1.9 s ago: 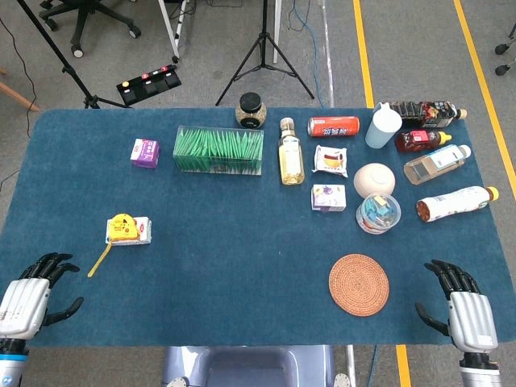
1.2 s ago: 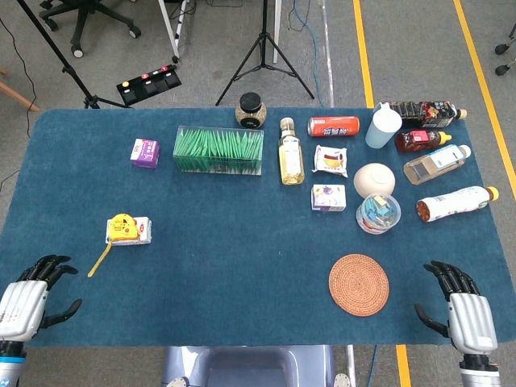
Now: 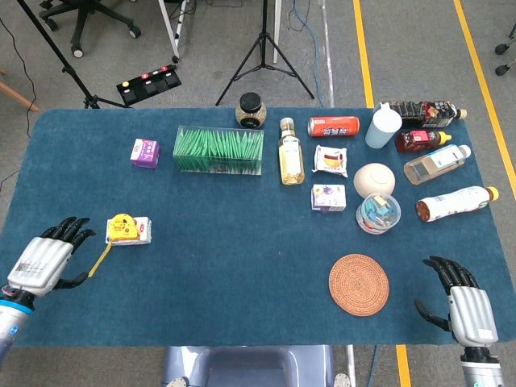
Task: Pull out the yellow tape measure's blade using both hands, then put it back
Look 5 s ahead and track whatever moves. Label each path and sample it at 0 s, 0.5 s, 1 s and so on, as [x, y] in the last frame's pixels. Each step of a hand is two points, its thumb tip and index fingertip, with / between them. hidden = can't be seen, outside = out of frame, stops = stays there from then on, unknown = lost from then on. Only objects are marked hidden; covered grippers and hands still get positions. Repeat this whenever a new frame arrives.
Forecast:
yellow tape measure: [123, 227] [123, 227] [123, 227] [123, 227] [126, 225] [135, 223] [153, 223] [181, 225] [203, 223] [223, 221] [244, 221]
left robot hand: [87, 274]/[95, 234] [98, 253]/[114, 205] [110, 251]/[126, 207] [119, 245]/[131, 207] [126, 239]/[136, 211] [134, 237]/[145, 211] [150, 237]/[165, 210] [176, 238]/[195, 212] [199, 236]/[217, 210] [219, 234]/[238, 208] [239, 233]/[259, 206]
right robot hand: [415, 301]/[423, 260] [418, 298]/[426, 260] [420, 298]/[429, 259] [422, 299]/[432, 259] [424, 299]/[434, 260] [419, 298]/[430, 259] [403, 293]/[414, 252] [367, 284]/[380, 240] [333, 269]/[346, 223] [310, 253]/[328, 204] [292, 246]/[312, 196]

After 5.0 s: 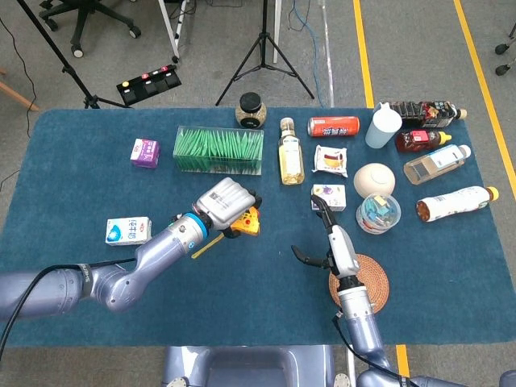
yellow tape measure: [244, 221] [262, 224] [272, 222] [271, 224] [266, 225] [263, 225] [261, 225] [256, 223] [252, 223] stops
left robot hand: [239, 233]/[259, 206] [257, 237]/[277, 209] [268, 235]/[285, 206] [267, 238]/[284, 209] [262, 239]/[278, 210] [259, 240]/[275, 211] [257, 240]/[273, 211] [252, 238]/[268, 209] [248, 237]/[264, 208] [248, 236]/[263, 208] [246, 233]/[261, 204]
right robot hand: [292, 246]/[312, 196] [284, 244]/[304, 194] [278, 244]/[298, 195] [277, 241]/[297, 193] [276, 238]/[297, 192] [276, 236]/[296, 192] [278, 234]/[298, 191] [289, 227]/[303, 190] [295, 224]/[300, 195] [303, 223]/[293, 218] [307, 223]/[296, 218]

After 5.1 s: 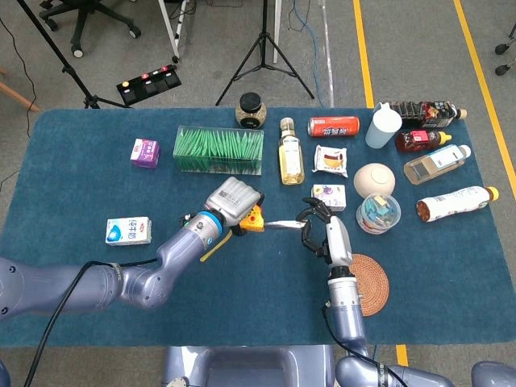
yellow tape measure: [250, 219] [237, 210] [227, 205] [206, 201] [182, 201] [164, 198] [172, 200] [181, 205] [169, 211] [148, 219] [116, 229]
left robot hand: [246, 232]/[261, 203] [234, 225]/[248, 197] [223, 220]/[237, 191] [203, 216]/[217, 187] [179, 216]/[193, 188] [161, 213]/[174, 185] [168, 214]/[182, 187] [177, 219]/[190, 192] [165, 226]/[179, 197] [145, 234]/[157, 205] [116, 246]/[126, 214]
right robot hand: [307, 223]/[297, 219] [318, 219]/[306, 214] [327, 216]/[315, 212] [339, 212]/[327, 208] [349, 211]/[337, 207] [357, 210]/[345, 206] [353, 211]/[342, 206] [341, 215]/[333, 204] [333, 223]/[334, 197] [339, 233]/[342, 201] [357, 243]/[359, 209]

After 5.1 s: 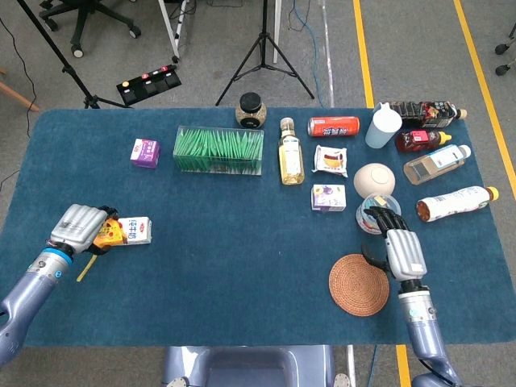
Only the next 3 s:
yellow tape measure: [107, 232] [113, 228] [118, 230] stops
left robot hand: [108, 250]/[118, 217] [113, 244]/[121, 215] [115, 245]/[127, 206] [115, 242]/[126, 199] [103, 248]/[103, 223] [85, 275]/[79, 257] [76, 289]/[70, 270]
right robot hand: [363, 245]/[364, 210] [367, 247]/[369, 211] [370, 247]/[373, 208] [378, 245]/[382, 207] [394, 251]/[395, 223] [406, 270]/[406, 244] [411, 280]/[411, 253]

